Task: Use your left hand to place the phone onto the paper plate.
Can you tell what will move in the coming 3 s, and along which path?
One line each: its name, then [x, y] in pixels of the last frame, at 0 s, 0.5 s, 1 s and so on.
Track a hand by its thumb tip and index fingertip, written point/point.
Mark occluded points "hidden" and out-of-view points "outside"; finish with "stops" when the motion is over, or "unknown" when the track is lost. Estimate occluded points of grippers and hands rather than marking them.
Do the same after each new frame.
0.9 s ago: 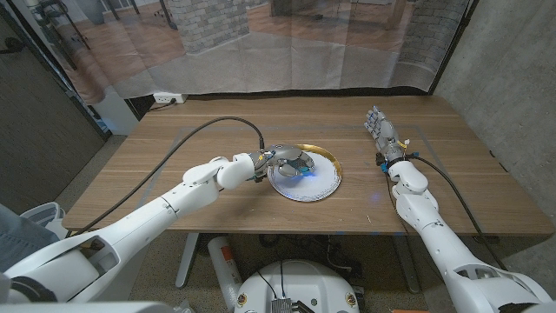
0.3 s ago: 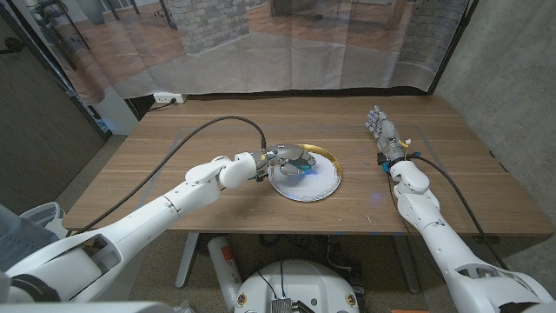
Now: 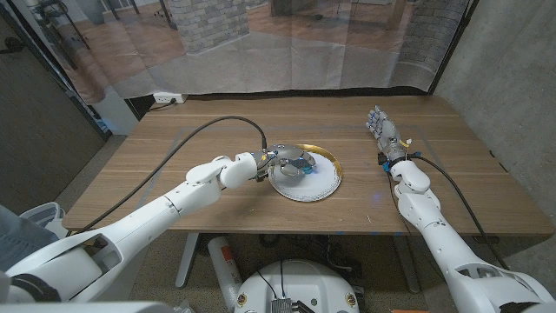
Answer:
left robot hand: [300, 173]/[311, 167] [301, 173]/[312, 166] [302, 170]/[315, 163] [302, 166]/[318, 159] [301, 162]/[319, 154] [301, 158]/[318, 149] [301, 155]/[318, 147]

